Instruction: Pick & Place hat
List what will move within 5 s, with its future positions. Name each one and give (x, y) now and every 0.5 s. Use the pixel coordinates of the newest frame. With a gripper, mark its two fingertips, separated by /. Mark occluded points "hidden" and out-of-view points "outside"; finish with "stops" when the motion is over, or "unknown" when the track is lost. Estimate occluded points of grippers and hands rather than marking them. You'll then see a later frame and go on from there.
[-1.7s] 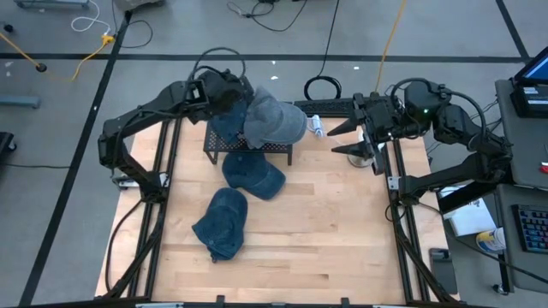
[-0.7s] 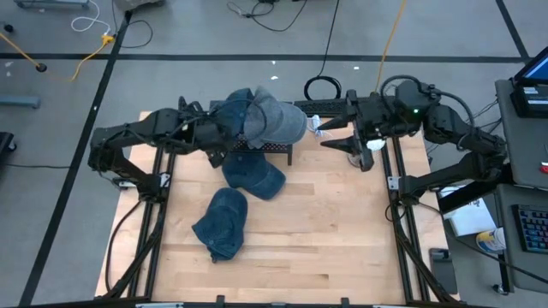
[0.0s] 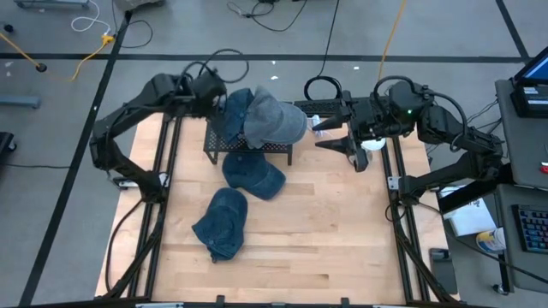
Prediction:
blue baseball cap: (231, 116) (231, 116) (229, 118) (227, 120) (223, 123) stops
robot's left gripper: (206, 104)/(217, 112) (216, 106)/(225, 112) (221, 113)/(227, 117) (217, 118)/(218, 118) (224, 118)/(224, 118) (225, 119)/(229, 120) (224, 121)/(236, 124) (227, 112)/(239, 115) (238, 145)/(247, 151) (233, 192)/(243, 196) (221, 222)/(234, 221)

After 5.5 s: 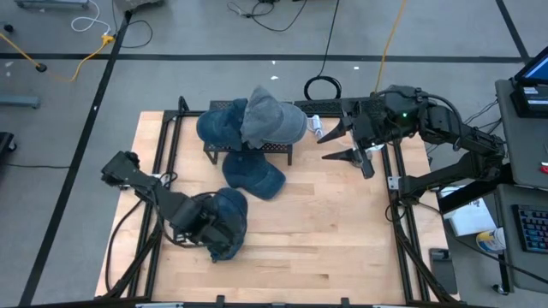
blue baseball cap: (222, 224) (222, 224) (223, 224) (224, 224) (217, 219) (224, 197) (230, 183) (236, 184) (239, 183) (246, 179) (272, 149)
robot's left gripper: (206, 232)/(218, 230) (191, 221)/(202, 220) (198, 220)/(208, 222) (202, 222)/(203, 222) (202, 209)/(202, 209) (217, 198)/(217, 198) (225, 174)/(225, 174) (229, 175)/(229, 175) (231, 176)/(231, 176) (231, 179)/(231, 179) (229, 160)/(234, 169)
robot's right gripper: (322, 157)/(318, 144) (324, 161)/(319, 148) (324, 163)/(319, 150) (325, 169)/(319, 156) (326, 174)/(322, 161) (299, 171)/(300, 159) (268, 182)/(273, 172) (273, 169)/(280, 158) (270, 181)/(277, 170) (273, 185)/(274, 185) (305, 163)/(306, 163)

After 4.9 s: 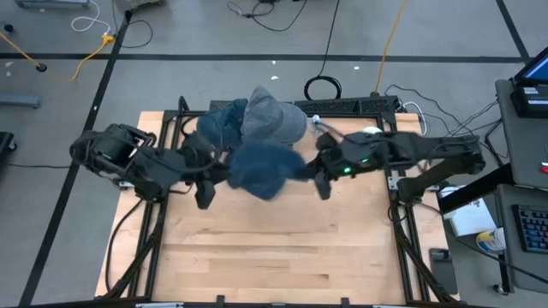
blue baseball cap: (265, 166) (296, 83) (293, 72) (290, 62) (289, 61) (292, 60) (291, 66) (270, 106) (254, 112) (223, 100) (199, 93)
robot's left gripper: (230, 167)/(233, 174) (239, 136)/(245, 143) (254, 90)/(248, 89) (265, 81)/(252, 77) (256, 70)/(235, 67) (251, 67)/(238, 65) (253, 61)/(251, 61) (264, 88)/(264, 87) (236, 95)/(237, 95) (210, 78)/(211, 78) (184, 72)/(186, 72)
robot's right gripper: (296, 173)/(296, 173) (340, 116)/(340, 116) (355, 96)/(355, 96) (337, 100)/(337, 100) (339, 96)/(339, 96) (343, 92)/(343, 92) (339, 97)/(342, 92) (343, 142)/(347, 120) (353, 139)/(358, 117) stops

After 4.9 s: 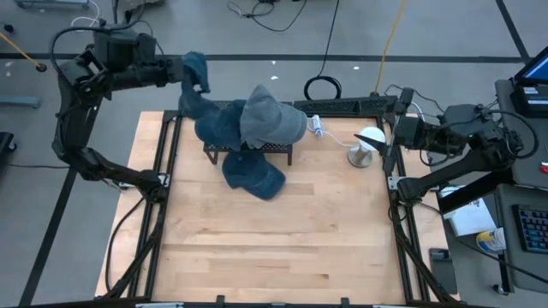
blue baseball cap: (199, 90) (199, 106) (215, 120) stops
robot's left gripper: (188, 69)/(190, 68) (195, 83)/(196, 83) (225, 101)/(227, 102) (234, 113)/(236, 114) (234, 117)/(246, 121) (219, 102)/(235, 104) (239, 117)/(250, 127) (240, 127)/(249, 147) (232, 144)/(240, 165) (220, 154)/(226, 174) (206, 154)/(209, 173)
robot's right gripper: (354, 135)/(359, 113) (354, 136)/(359, 115) (354, 138)/(359, 117) (354, 139)/(359, 118) (354, 139)/(359, 118) (354, 138)/(358, 117) (337, 152)/(341, 135) (305, 175)/(311, 168) (293, 185)/(300, 183) (287, 189)/(295, 190) (277, 184)/(286, 186)

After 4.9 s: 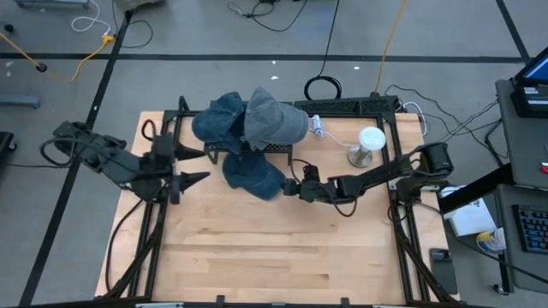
blue baseball cap: (253, 174) (250, 173) (247, 177) (244, 182) (250, 187) (270, 164) (297, 112) (292, 106) (279, 123) (275, 131) (275, 134)
robot's left gripper: (208, 154)/(211, 173) (202, 156)/(203, 176) (201, 157)/(202, 178) (201, 156)/(203, 176) (202, 156)/(205, 172) (204, 148)/(206, 161) (204, 123)/(214, 138) (216, 103)/(234, 121) (239, 105)/(256, 123) (244, 107)/(260, 123) (259, 126)/(260, 127)
robot's right gripper: (280, 185)/(289, 187) (270, 188)/(279, 190) (269, 179)/(278, 182) (272, 183)/(273, 183) (279, 208)/(279, 208) (307, 181)/(307, 181) (340, 139)/(340, 139) (334, 137)/(334, 137) (320, 152)/(320, 152) (313, 165)/(313, 165) (316, 158)/(316, 158)

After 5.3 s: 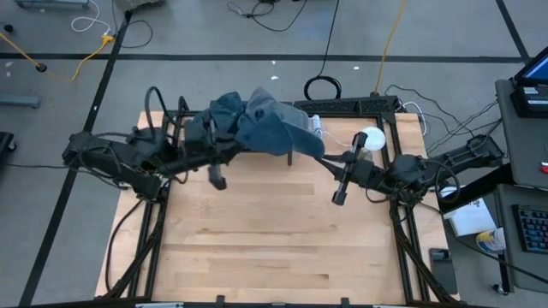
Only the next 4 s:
blue baseball cap: (275, 135) (253, 138) (242, 156) (245, 163) (256, 162) (272, 161) (285, 151) (332, 109) (360, 92)
robot's left gripper: (252, 137)/(252, 138) (227, 136)/(227, 136) (225, 143)/(225, 143) (230, 147)/(230, 147) (239, 145)/(239, 145) (258, 149)/(258, 149) (249, 137)/(248, 139) (225, 103)/(214, 112) (252, 104)/(239, 114)
robot's right gripper: (316, 156)/(316, 156) (315, 158)/(316, 156) (313, 197)/(311, 187) (298, 174)/(295, 169) (283, 179)/(280, 173) (280, 180)/(278, 175) (298, 170)/(298, 170) (344, 139)/(343, 139) (367, 125)/(367, 125)

